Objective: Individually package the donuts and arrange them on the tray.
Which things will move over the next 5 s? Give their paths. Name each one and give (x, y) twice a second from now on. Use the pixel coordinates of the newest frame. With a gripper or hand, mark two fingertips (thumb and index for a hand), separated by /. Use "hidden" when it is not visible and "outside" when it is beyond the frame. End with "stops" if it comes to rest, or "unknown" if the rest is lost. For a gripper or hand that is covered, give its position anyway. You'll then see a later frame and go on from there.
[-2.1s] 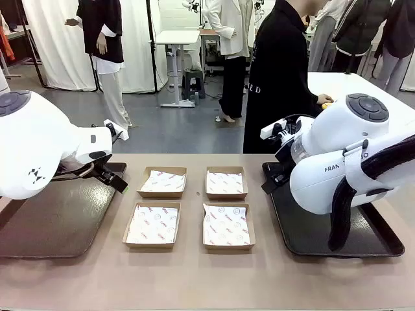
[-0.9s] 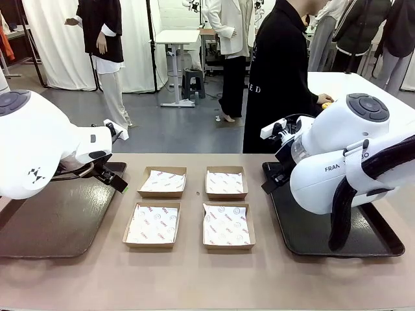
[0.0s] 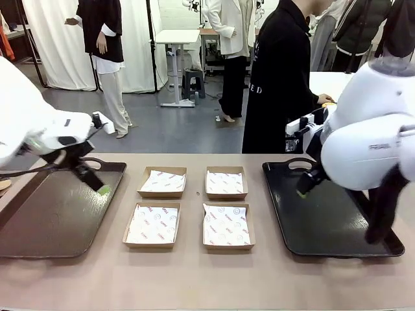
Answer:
chocolate sprinkled donut: hidden hidden hidden (358, 116) (331, 113) (304, 111) (257, 112) (217, 114) (190, 119) (183, 126) (174, 130)
red glazed donut: hidden (353, 107) (353, 107) (350, 107) (335, 106) (321, 105) (282, 110) (246, 116) (223, 122) (219, 128) (213, 132)
yellow glazed donut: (331, 106) (331, 106) (331, 106) (328, 106) (314, 103) (300, 100) (270, 102) (243, 106) (225, 110) (221, 115) (214, 118)
purple sprinkled donut: hidden hidden hidden (334, 113) (308, 108) (283, 103) (246, 102) (215, 103) (194, 107) (188, 112) (179, 115)
small black serving tray: hidden (351, 115) (351, 115) (347, 115) (326, 113) (305, 110) (265, 111) (230, 115) (206, 121) (201, 126) (194, 130)
hand on the left: outside outside outside (356, 123)/(353, 129) (317, 116)/(314, 122) (279, 110)/(276, 116) (233, 106)/(228, 112) (195, 106)/(188, 111) (169, 111)/(161, 114) (160, 117)/(153, 120) (150, 121)/(143, 124)
hand on the right: (330, 103)/(335, 102) (329, 102)/(335, 102) (328, 102)/(334, 101) (326, 101)/(332, 101) (320, 100)/(327, 100) (315, 98)/(322, 99) (289, 105)/(297, 107) (264, 112)/(271, 115) (248, 119)/(255, 122) (246, 123)/(253, 127) (239, 125)/(247, 130)
robot's left gripper: (104, 193)/(88, 176) (35, 198)/(24, 177) (44, 196)/(32, 180) (1, 158)/(9, 172) outside outside outside outside stops
robot's right gripper: (325, 179)/(301, 194) (372, 182)/(344, 206) (367, 185)/(340, 208) (384, 188)/(366, 181) (405, 207)/(407, 180) outside outside stops

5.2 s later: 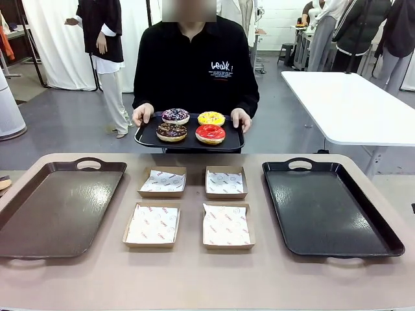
chocolate sprinkled donut: (171, 132) (172, 129) (181, 124) (192, 119) (194, 117) (195, 116) (196, 116) stops
red glazed donut: (210, 134) (211, 131) (219, 126) (228, 120) (229, 118) (230, 118) (231, 117) stops
yellow glazed donut: (211, 119) (211, 117) (218, 112) (227, 107) (227, 105) stops
purple sprinkled donut: (176, 117) (175, 114) (183, 109) (193, 104) (194, 103) stops
small black serving tray: (191, 132) (191, 129) (199, 124) (209, 118) (211, 116) (212, 116) stops
hand on the left: (146, 122)/(139, 126) (146, 120)/(139, 124) (155, 115)/(148, 119) (165, 111)/(160, 115) (167, 110)/(161, 115) (168, 110)/(162, 115) (169, 110)/(163, 115) (171, 108)/(164, 113) (172, 107)/(165, 112) (172, 106)/(163, 111) (169, 106)/(163, 114)
hand on the right: (235, 126)/(244, 131) (234, 124)/(244, 128) (243, 119)/(251, 124) (254, 115)/(259, 119) (256, 115)/(260, 120) (257, 111)/(261, 119) (258, 108)/(261, 118) stops
robot's left gripper: outside outside outside outside (55, 128)/(37, 147) (110, 178)/(77, 179) (137, 197)/(105, 198) (145, 208)/(113, 209) (144, 206)/(112, 207) (143, 215)/(112, 213) (137, 221)/(135, 221)

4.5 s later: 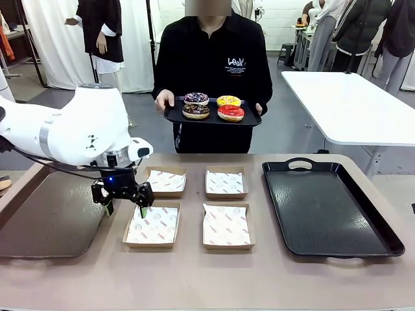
paper-lined cardboard box: (152, 225) (152, 225) (152, 225) (156, 219) (158, 206) (157, 166) (157, 144) stops
chocolate sprinkled donut: (196, 111) (196, 113) (196, 114) (196, 115) (196, 115) (196, 116) (196, 117) (194, 108) (181, 117) (163, 137) (160, 144)
purple sprinkled donut: (196, 99) (196, 101) (196, 102) (196, 103) (196, 104) (196, 104) (196, 104) hidden hidden (196, 106) (196, 108)
hand on the left: (172, 106)/(163, 111) (169, 106)/(163, 114) (167, 106)/(162, 117) (179, 98)/(174, 106) (190, 93)/(186, 100) (198, 102)/(200, 111) (204, 107)/(209, 117) (201, 101)/(206, 108) (192, 109)/(195, 118) (178, 126)/(179, 138) (183, 113)/(175, 117)
robot's left gripper: (143, 215)/(112, 213) (137, 221)/(135, 221) (137, 220)/(136, 220) (137, 218)/(137, 218) (138, 195)/(137, 195) (127, 136)/(127, 136) (137, 136)/(136, 136) stops

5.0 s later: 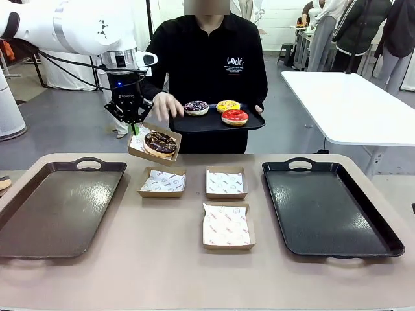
paper-lined cardboard box: (154, 144) (154, 144) (153, 143) (108, 156) (63, 169) (53, 181) (51, 186) (53, 191) (58, 197) (62, 201) (59, 210)
chocolate sprinkled donut: (160, 144) (160, 144) (159, 144) (116, 156) (74, 169) (64, 182) (63, 186) (64, 192) (69, 197) (73, 202) (69, 211)
red glazed donut: (235, 117) (224, 118) (216, 119) (222, 118) (227, 117) (233, 117) stops
yellow glazed donut: (228, 107) (221, 108) (213, 109) (219, 108) (224, 107) (229, 106) stops
purple sprinkled donut: (196, 108) (189, 107) (181, 108) (186, 107) (192, 106) (197, 105) stops
small black serving tray: (217, 118) (206, 118) (198, 119) (203, 118) (209, 117) (215, 117) stops
hand on the left: (183, 113)/(175, 117) (160, 113)/(156, 120) (151, 115)/(147, 121) (157, 114)/(153, 121) (162, 114)/(159, 121) (168, 112)/(165, 120) stops
hand on the right: (257, 108)/(260, 115) (250, 111)/(252, 118) (242, 111)/(244, 117) (247, 111)/(250, 117) (252, 110)/(255, 117) outside outside outside outside (261, 111)/(263, 118) (260, 111)/(263, 118)
robot's left gripper: (136, 134)/(136, 134) (136, 134)/(136, 134) (134, 133)/(134, 133) (83, 137)/(82, 137) (37, 153)/(36, 153) (29, 180)/(29, 180) (30, 176)/(29, 176) (31, 177)/(31, 177) (42, 191)/(41, 190) (42, 191)/(42, 191) (40, 197)/(39, 197)
robot's right gripper: (414, 209)/outside (414, 209)/outside (413, 208)/outside (351, 171)/(343, 148) (273, 164)/(246, 153) (255, 193)/(225, 195) (255, 191)/(226, 193) (265, 189)/(234, 191) (280, 203)/(244, 201) (279, 203)/(244, 201) (276, 220)/(241, 217)

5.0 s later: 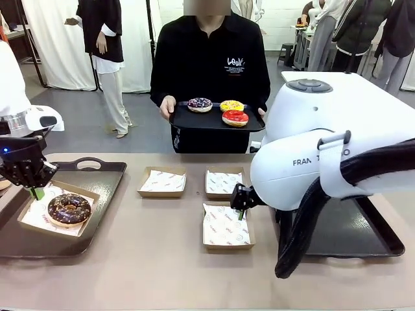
paper-lined cardboard box: (59, 210) (58, 218) (58, 222) (59, 224) (60, 226) stops
paper-lined cardboard box: (228, 226) (228, 226) (228, 226) (228, 226) (228, 226) (228, 226) (229, 228) (228, 222) (236, 183) (231, 156) (225, 144)
chocolate sprinkled donut: (69, 211) (68, 218) (68, 223) (69, 225) stops
robot's left gripper: (40, 197)/(39, 197) (41, 206)/(40, 206) (40, 209)/(39, 209) (40, 210)/(39, 210) (44, 214)/(38, 214) (55, 213)/(25, 210) (55, 213)/(26, 211) (62, 209)/(28, 209) (34, 153)/(19, 176) outside outside
robot's right gripper: (276, 220)/(241, 217) (269, 234)/(236, 230) (265, 229)/(233, 227) (267, 227)/(236, 227) (263, 229)/(238, 229) (256, 231)/(243, 231) (250, 231)/(250, 231) (251, 227)/(250, 227) (260, 188)/(259, 188) (259, 149)/(259, 149) (244, 149)/(243, 149)

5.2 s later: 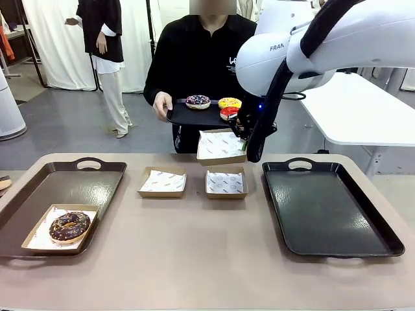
paper-lined cardboard box: (224, 146) (223, 147) (222, 146) (222, 146) (222, 147) (222, 147) (222, 147) (229, 147) (249, 147) (271, 154) (304, 193)
red glazed donut: (232, 114) (231, 114) (230, 115) (219, 123) (214, 133) (222, 143) (221, 144) (228, 144) (246, 144) (266, 152) (298, 191)
yellow glazed donut: (230, 104) (228, 104) (228, 104) (228, 104) (228, 105) (226, 106) (220, 108) (214, 109) (214, 109) (216, 109) (226, 108)
purple sprinkled donut: (198, 102) (196, 102) hidden hidden (198, 105) (196, 107) (188, 109) (182, 109) (182, 109) (184, 109) (194, 107)
small black serving tray: (215, 113) (213, 114) (212, 115) (214, 116) (215, 118) (213, 119) (205, 120) (197, 119) (197, 120) (199, 120) (210, 118)
hand on the left: (170, 109)/(166, 120) (214, 97)/(224, 95) (231, 106)/(237, 115) (226, 112)/(229, 124) (224, 121)/(227, 135) (209, 125)/(208, 138) (168, 116)/(159, 123) (154, 117)/(148, 122) (154, 116)/(148, 121) (155, 114)/(150, 121) (166, 112)/(161, 119)
hand on the right: outside outside outside outside outside outside outside outside outside (244, 111)/(247, 118) (254, 110)/(256, 118)
robot's left gripper: outside outside outside outside outside outside outside outside outside (10, 145)/outside (77, 133)/(52, 147)
robot's right gripper: (244, 149)/(244, 149) (246, 148)/(246, 148) (244, 146)/(244, 146) (244, 146)/(244, 146) (244, 146)/(244, 146) (244, 146)/(244, 146) (244, 146)/(244, 146) (244, 146)/(244, 146) (245, 144)/(245, 144) (301, 151)/(300, 151) (339, 194)/(338, 194)

